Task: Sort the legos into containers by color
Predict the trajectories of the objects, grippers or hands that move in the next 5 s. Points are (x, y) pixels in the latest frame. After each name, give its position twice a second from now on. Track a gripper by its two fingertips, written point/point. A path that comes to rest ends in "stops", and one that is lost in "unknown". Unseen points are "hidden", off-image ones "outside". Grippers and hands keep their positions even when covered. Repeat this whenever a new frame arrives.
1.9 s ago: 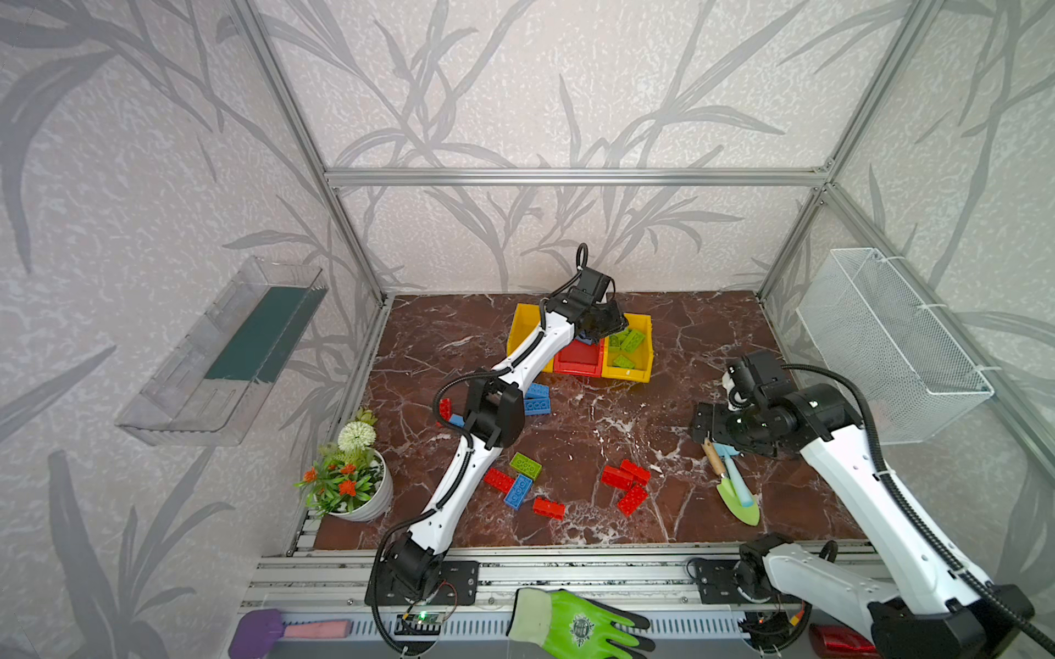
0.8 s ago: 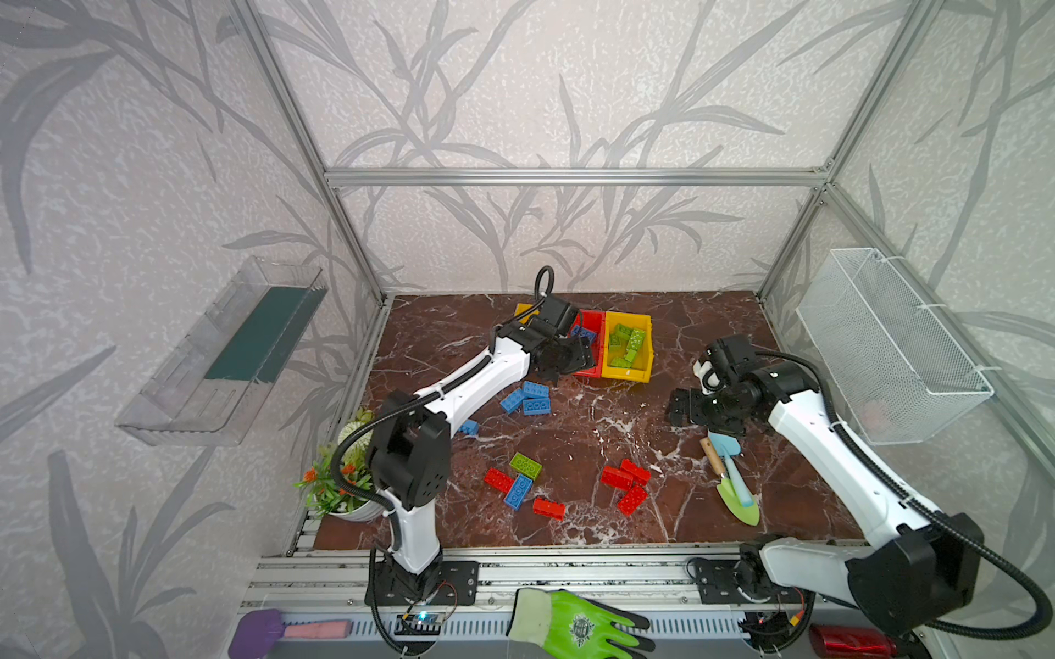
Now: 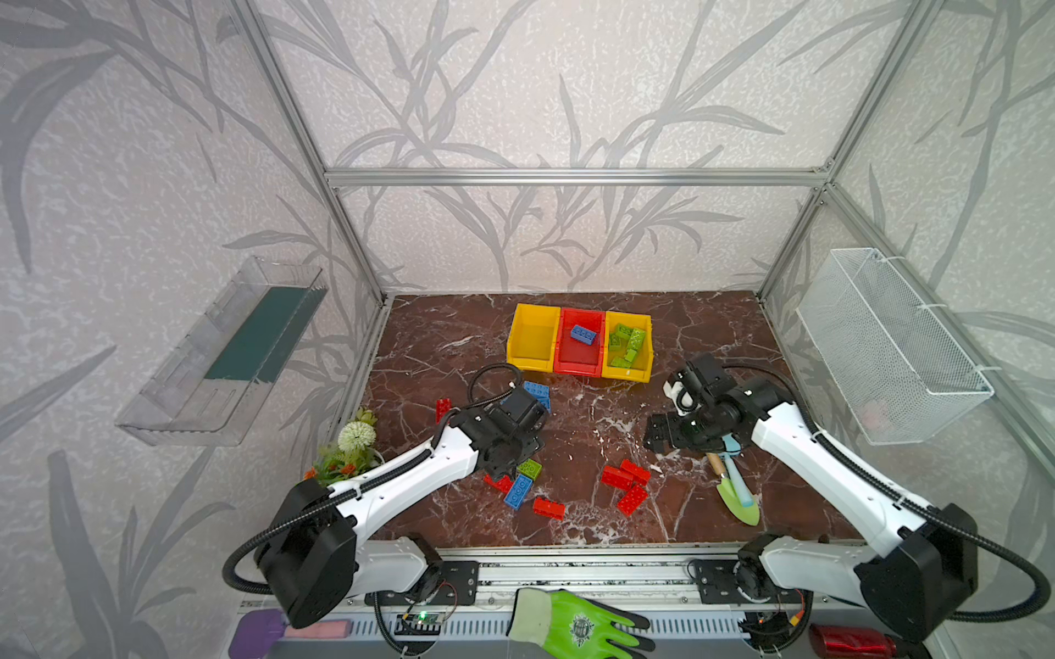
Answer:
green lego brick: (526, 466) (526, 466) (529, 462) (537, 448) (545, 434) (603, 356) (616, 345) stops
robot's left gripper: (506, 463)/(533, 443) (512, 461)/(537, 443) (511, 467)/(536, 448) (516, 470)/(533, 457) (537, 436)/(547, 430) (595, 351)/(606, 348) (621, 332)/(630, 331) (616, 321)/(643, 311) (589, 324)/(621, 315) (509, 391)/(543, 382) (512, 385)/(546, 380)
robot's right gripper: (645, 444)/(685, 444) (654, 446)/(694, 446) (657, 449)/(698, 449) (661, 453)/(703, 453) (665, 448)/(706, 450) (675, 427)/(716, 434) (685, 422)/(728, 429) (697, 414)/(741, 421) (686, 410)/(728, 418) (642, 395)/(680, 399) (628, 394)/(666, 397)

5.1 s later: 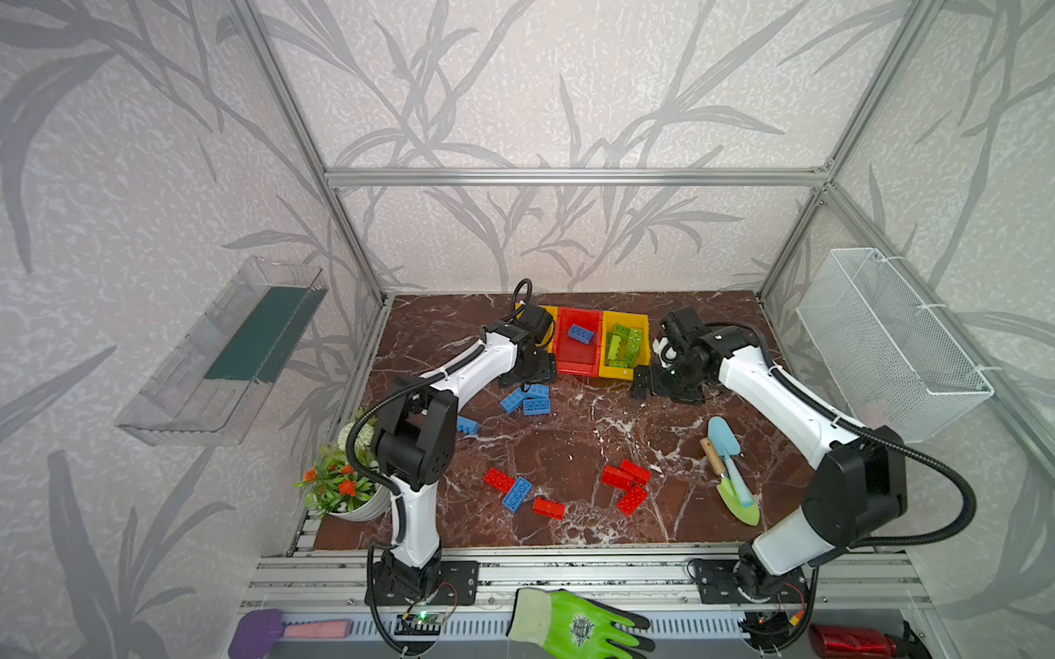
blue lego brick: (536, 390) (543, 393) (551, 395) hidden hidden hidden hidden (574, 343) stops
robot's left gripper: (516, 381)/(550, 377) (528, 383)/(560, 383) (541, 389)/(572, 390) (542, 395)/(568, 396) (542, 388)/(565, 389) (564, 334)/(587, 336) (569, 328)/(592, 329) (565, 327)/(600, 329) (507, 361)/(545, 353) (469, 414)/(507, 394) (483, 416)/(517, 393)
robot's right gripper: (631, 395)/(670, 399) (644, 404)/(685, 410) (660, 419)/(703, 425) (674, 420)/(717, 427) (669, 415)/(711, 421) (661, 398)/(702, 405) (665, 395)/(707, 403) (667, 397)/(709, 406) (645, 406)/(686, 409) (608, 425)/(647, 420) (613, 434)/(654, 428)

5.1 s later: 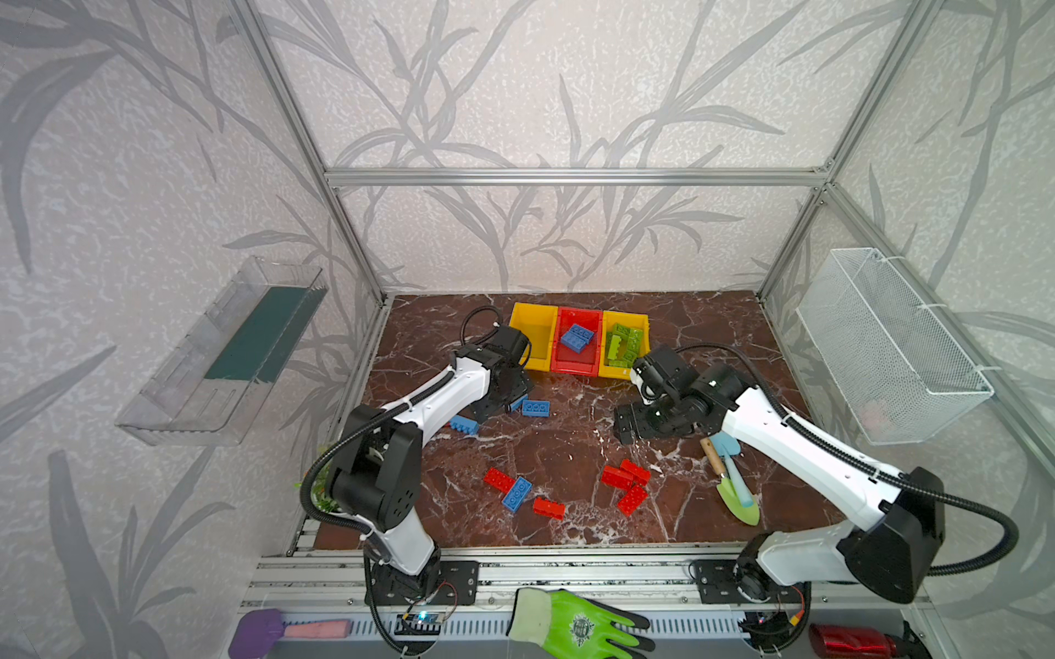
blue lego brick: (513, 400) (513, 401) (514, 401) (520, 390) (549, 345) (576, 344) (578, 346) (579, 356) stops
robot's left gripper: (488, 412)/(521, 390) (501, 410)/(532, 389) (503, 410)/(530, 392) (505, 405)/(524, 394) (544, 332)/(567, 328) (562, 334)/(584, 333) (562, 319)/(599, 316) (544, 316)/(580, 310) (457, 413)/(488, 393) (449, 446)/(470, 419) (459, 432)/(469, 420)
robot's right gripper: (615, 433)/(656, 428) (620, 431)/(661, 425) (621, 423)/(662, 416) (624, 420)/(665, 416) (637, 408)/(678, 409) (643, 404)/(684, 408) (647, 406)/(688, 410) (644, 405)/(685, 410) (613, 411)/(651, 410) (594, 403)/(630, 400) (594, 405)/(630, 401)

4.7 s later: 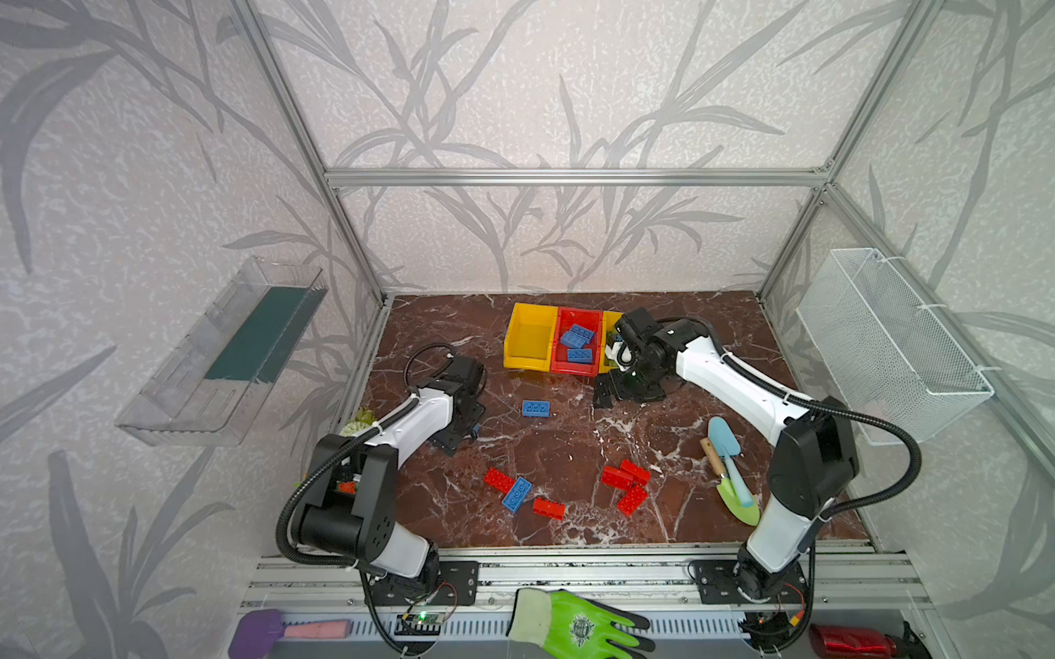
blue lego brick: (463, 425) (467, 425) (521, 352) (560, 333) (580, 338) stops
robot's left gripper: (450, 444)/(470, 418) (464, 424)/(469, 418) (512, 342)/(519, 339) (563, 320)/(570, 319) (568, 323)/(595, 318) (553, 317)/(585, 311) (471, 361)/(508, 348) (418, 412)/(458, 391) (403, 429)/(442, 403) (400, 434)/(439, 407) (397, 437)/(435, 409)
robot's right gripper: (594, 405)/(630, 401) (594, 403)/(631, 399) (599, 401)/(637, 399) (625, 407)/(665, 407) (641, 415)/(684, 417) (636, 411)/(678, 413) (593, 401)/(632, 398) (540, 402)/(576, 396) (519, 408)/(556, 405) (514, 415)/(552, 412) (521, 410)/(545, 409)

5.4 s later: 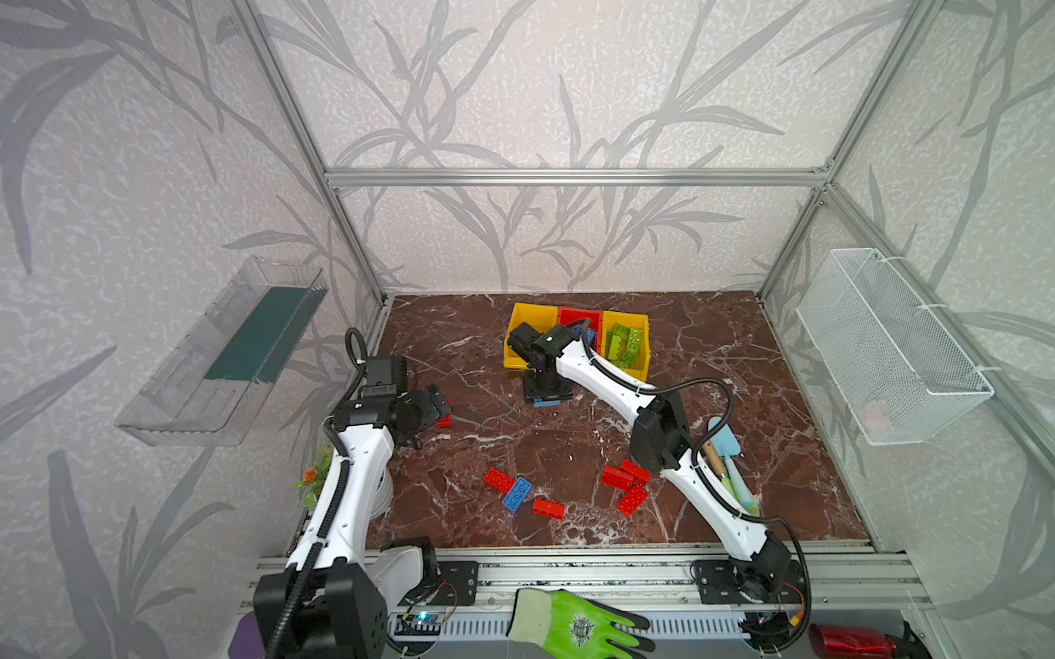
blue lego brick: (547, 399) (573, 351) (575, 338) stops
blue lego brick: (518, 493) (518, 493) (518, 493) (518, 493) (518, 493) (518, 493) (518, 493) (518, 493) (520, 494) (523, 493) (534, 471)
robot's left gripper: (407, 432)/(443, 405) (424, 407)/(457, 380) (427, 392)/(460, 365) (437, 385)/(470, 359) (473, 397)/(507, 374) (480, 455)/(514, 424) (485, 501)/(519, 466) (502, 503)/(535, 472) (509, 503)/(537, 476) (509, 506)/(534, 482) (523, 486)/(544, 469)
robot's right gripper: (533, 399)/(558, 397) (560, 339)/(583, 337) (560, 331)/(582, 330) (556, 320)/(587, 318) (582, 327)/(618, 324) (631, 396)/(670, 393) (644, 409)/(684, 407) (654, 416)/(694, 414) (661, 425)/(702, 424) (662, 430)/(703, 429) (667, 429)/(710, 428)

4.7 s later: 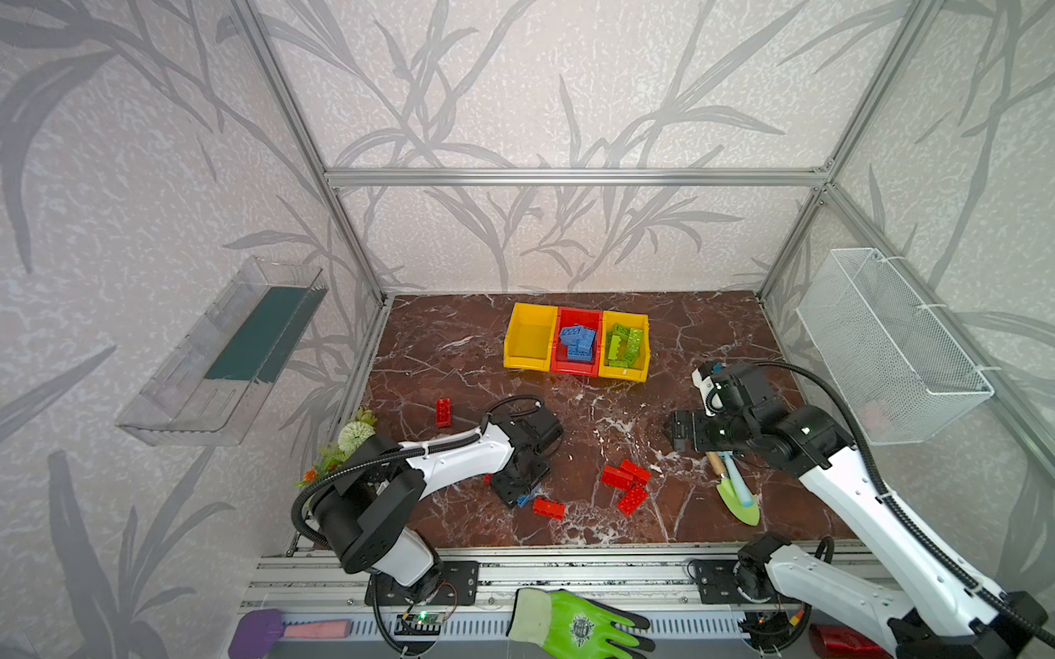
blue lego brick: (524, 493) (541, 454) (565, 366) (577, 349) stops
red lego brick: (443, 412) (443, 412) hidden (443, 412) (443, 412) (443, 412) (443, 412) (443, 412) (443, 412) (454, 393) (471, 362)
robot's left gripper: (515, 501)/(536, 481) (532, 459)/(554, 444) (554, 366)/(577, 358) (560, 347)/(582, 342) (564, 344)/(589, 336) (560, 341)/(591, 331) (486, 383)/(522, 368) (425, 412)/(457, 393) (431, 417)/(458, 403) (439, 416)/(457, 408) (448, 396)/(458, 392)
robot's right gripper: (664, 430)/(706, 428) (670, 427)/(713, 426) (676, 416)/(721, 417) (679, 405)/(725, 408) (685, 403)/(732, 407) (677, 398)/(723, 402) (650, 391)/(692, 394) (608, 390)/(647, 387) (572, 395)/(609, 389) stops

